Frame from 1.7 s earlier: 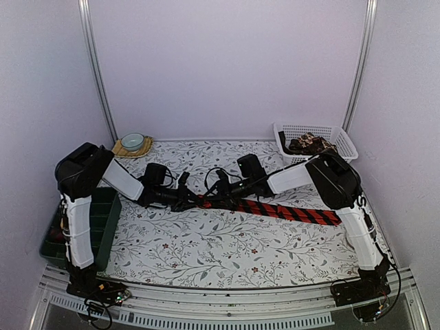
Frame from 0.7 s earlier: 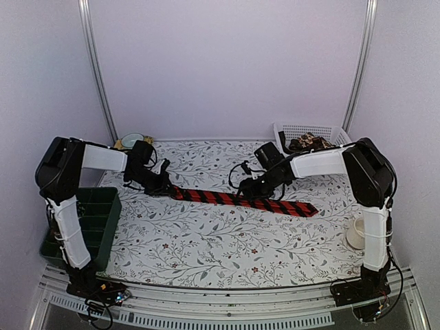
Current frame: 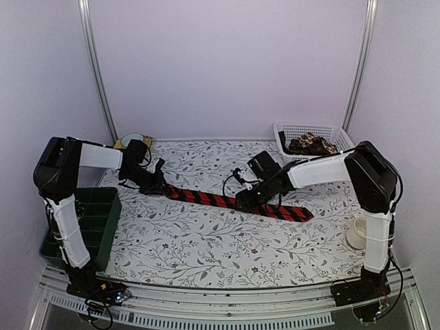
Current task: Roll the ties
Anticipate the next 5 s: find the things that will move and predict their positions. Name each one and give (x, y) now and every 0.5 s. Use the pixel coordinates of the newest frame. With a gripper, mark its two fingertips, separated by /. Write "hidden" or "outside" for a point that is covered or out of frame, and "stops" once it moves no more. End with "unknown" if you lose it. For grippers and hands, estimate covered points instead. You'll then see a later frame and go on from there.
red and black striped tie: (243, 205) (242, 210) (241, 214) (241, 214) (241, 214) (240, 214) (239, 214) (237, 214) (233, 216) (230, 218) (229, 220)
robot's left gripper: (168, 192)/(170, 192) (165, 190)/(167, 190) (167, 195)/(169, 194) (167, 195)/(169, 194) (166, 196)/(170, 194) (165, 196)/(170, 194) (164, 196)/(170, 194) (164, 193)/(165, 193) (159, 190)/(161, 190) (162, 185)/(164, 186) (162, 188)/(164, 190)
robot's right gripper: (235, 208)/(247, 203) (228, 220)/(240, 210) (201, 187)/(215, 172) (206, 208)/(218, 193) (207, 214)/(217, 200) (206, 211)/(213, 201) (205, 210)/(211, 201) (203, 212)/(213, 196) (204, 216)/(215, 203) (209, 211)/(220, 207) (214, 209)/(223, 210)

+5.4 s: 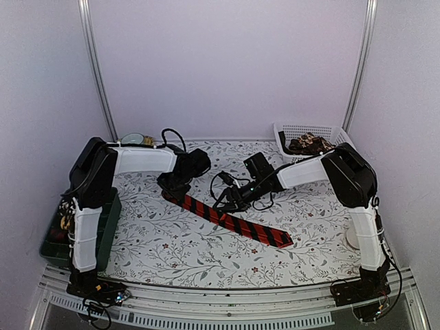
robot's left gripper: (166, 189)/(168, 190) (168, 193)/(170, 195) (170, 195)/(178, 202) (174, 193)/(185, 204) (180, 176)/(201, 191) (160, 163)/(173, 182) (170, 164)/(173, 186) (168, 152)/(175, 176) (171, 152)/(180, 176) (163, 144)/(178, 163) (157, 145)/(174, 163)
robot's right gripper: (215, 208)/(223, 211) (217, 207)/(225, 211) (219, 205)/(227, 210) (221, 205)/(228, 209) (222, 206)/(229, 210) (227, 203)/(233, 205) (230, 219)/(238, 220) (239, 224)/(247, 224) (243, 223)/(253, 221) (216, 209)/(226, 204) (212, 218)/(223, 213)

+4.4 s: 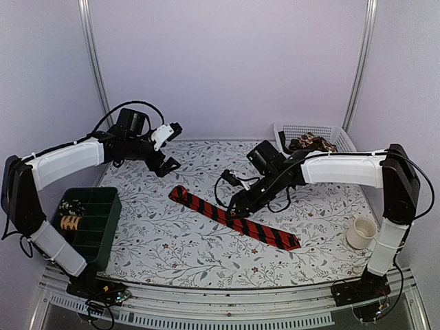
red and black striped tie: (235, 222) (235, 222) (235, 222) (243, 225) (257, 229) (271, 232) stops
robot's left gripper: (166, 146)/(180, 166) (157, 145)/(175, 163) (156, 145)/(174, 162) (157, 145)/(174, 164) (176, 161)/(181, 187) (201, 179)/(197, 203) (211, 186)/(202, 210) (215, 189)/(205, 211) (218, 193)/(210, 209) (218, 198)/(212, 208) (220, 202)/(214, 212)
robot's right gripper: (226, 217)/(236, 213) (210, 215)/(222, 210) (215, 224)/(227, 219) (223, 229)/(234, 221) (245, 237)/(256, 228) (248, 235)/(262, 226) (222, 191)/(235, 194) (217, 189)/(228, 198) (217, 197)/(225, 208) (215, 199)/(222, 210) (216, 202)/(221, 209)

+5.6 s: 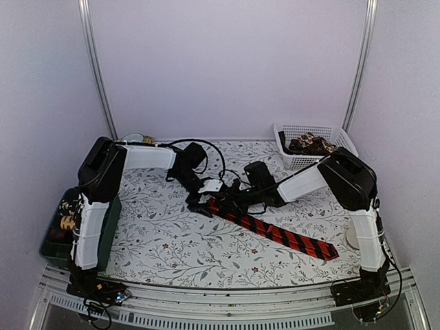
red and black striped tie: (271, 232) (270, 231) (270, 231) (270, 231) (270, 231) (271, 231) (271, 231) (271, 230) (261, 225) (247, 218) (246, 218)
robot's left gripper: (220, 200)/(212, 217) (212, 190)/(208, 209) (193, 200)/(198, 202) (205, 203)/(210, 201) (207, 206)/(211, 202) (208, 206)/(212, 202) (207, 210)/(209, 208) (205, 208)/(206, 207) (197, 200)/(198, 200) (188, 191)/(190, 191) (190, 191)/(192, 192)
robot's right gripper: (215, 203)/(219, 208) (216, 203)/(220, 207) (215, 203)/(218, 207) (214, 203)/(217, 207) (213, 204)/(216, 208) (213, 203)/(215, 207) (212, 203)/(214, 206) (209, 199)/(215, 207) (217, 200)/(228, 204) (232, 206)/(246, 204) (236, 207)/(250, 202)

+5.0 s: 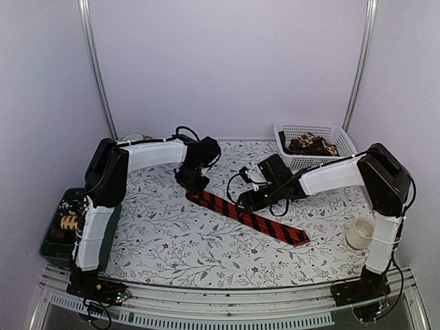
robot's left gripper: (191, 190)/(192, 192) (194, 191)/(196, 194) (197, 191)/(202, 197) (204, 196)/(211, 204) (205, 196)/(215, 207) (211, 166)/(230, 183) (191, 155)/(192, 182) (206, 169)/(196, 192) (205, 181)/(194, 202) (208, 186)/(196, 206) (209, 192)/(199, 207)
robot's right gripper: (236, 207)/(250, 202) (239, 204)/(253, 198) (245, 203)/(259, 197) (248, 199)/(263, 193) (249, 192)/(264, 186) (242, 182)/(257, 175) (240, 191)/(254, 183) (241, 201)/(255, 194) stops

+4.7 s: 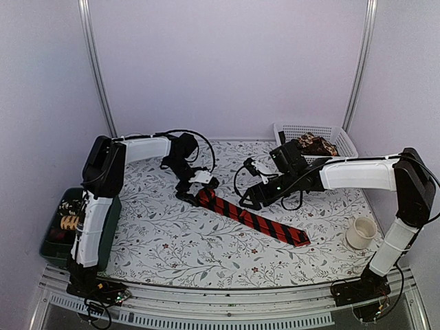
red and black striped tie: (250, 219) (251, 220) (255, 224) (261, 230) (259, 228) (257, 228) stops
robot's left gripper: (209, 188)/(197, 207) (208, 196)/(200, 208) (207, 210)/(203, 219) (209, 217)/(204, 237) (210, 212)/(205, 235) (208, 203)/(204, 228) (198, 205)/(196, 229) (190, 205)/(192, 228) (197, 190)/(203, 214) (186, 169)/(199, 189) (186, 175)/(200, 194)
robot's right gripper: (240, 203)/(255, 196) (240, 204)/(254, 197) (240, 204)/(254, 197) (241, 213)/(255, 206) (235, 224)/(246, 206) (233, 229)/(240, 208) (221, 224)/(226, 203) (218, 225)/(223, 205) (222, 240)/(225, 219) (222, 237)/(226, 217) (223, 236)/(227, 220)

